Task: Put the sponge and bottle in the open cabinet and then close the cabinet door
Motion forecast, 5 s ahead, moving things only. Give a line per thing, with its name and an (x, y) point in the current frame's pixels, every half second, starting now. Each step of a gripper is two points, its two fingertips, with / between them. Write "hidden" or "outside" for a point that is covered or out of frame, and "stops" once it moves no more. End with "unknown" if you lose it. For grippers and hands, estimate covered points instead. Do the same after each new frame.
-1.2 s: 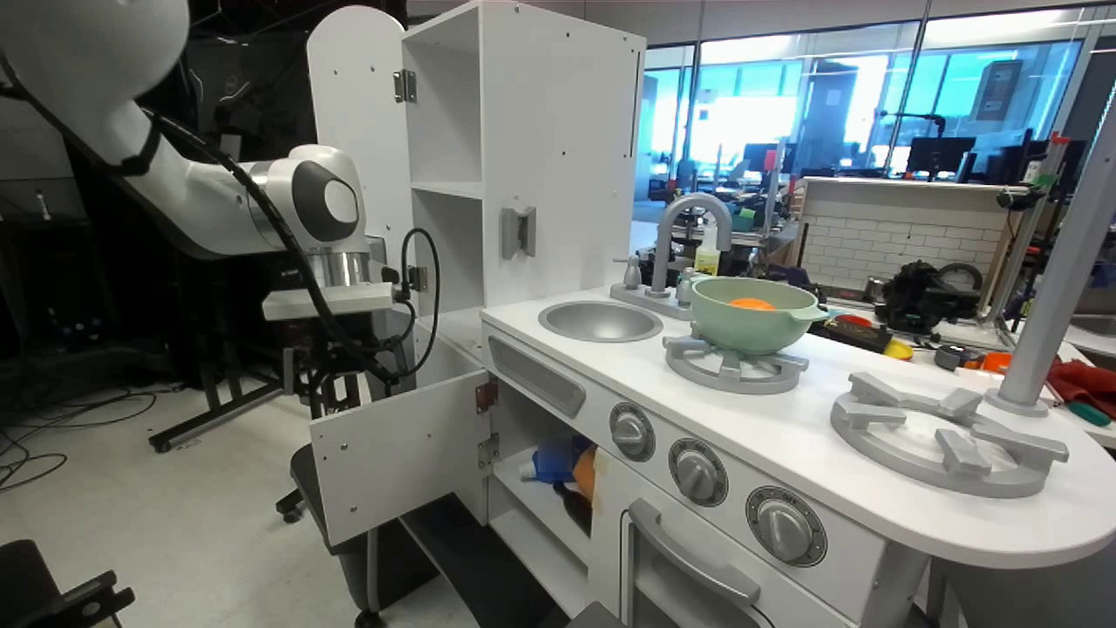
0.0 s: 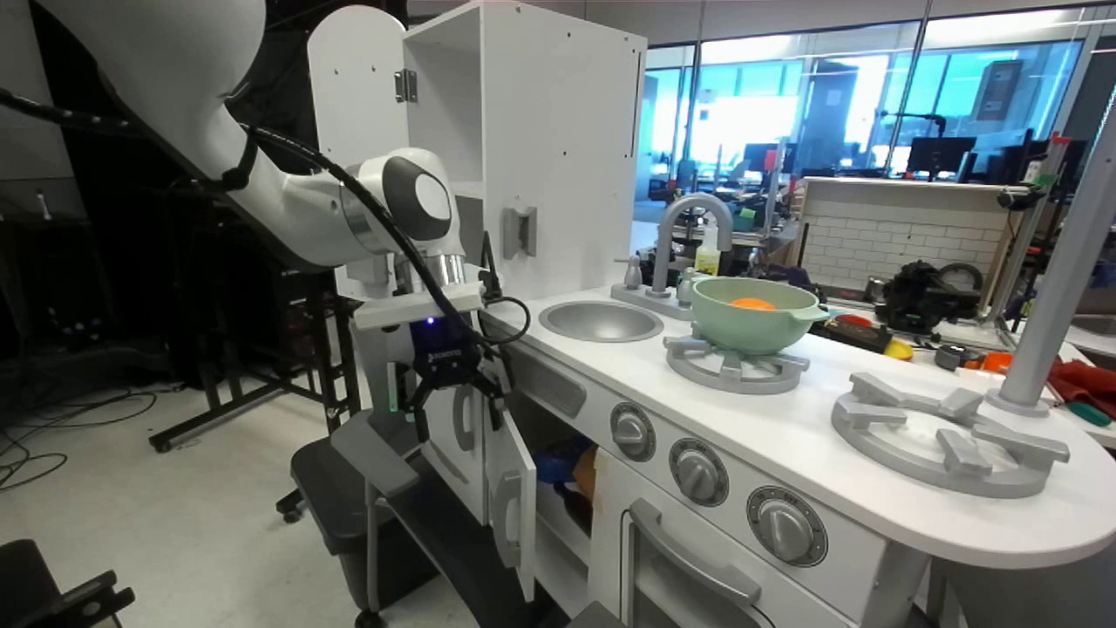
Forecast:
white cabinet door with grey handle: (509, 483) (522, 479) (533, 473) stops
gripper: (495, 429)/(429, 440) (528, 468)/(461, 483) (555, 547)/(493, 549) (594, 520)/(545, 510) (584, 516)/(544, 504) (519, 452)/(469, 452) (378, 436)/(309, 442) (270, 402)/(180, 399) (149, 218)/(36, 216) outside outside

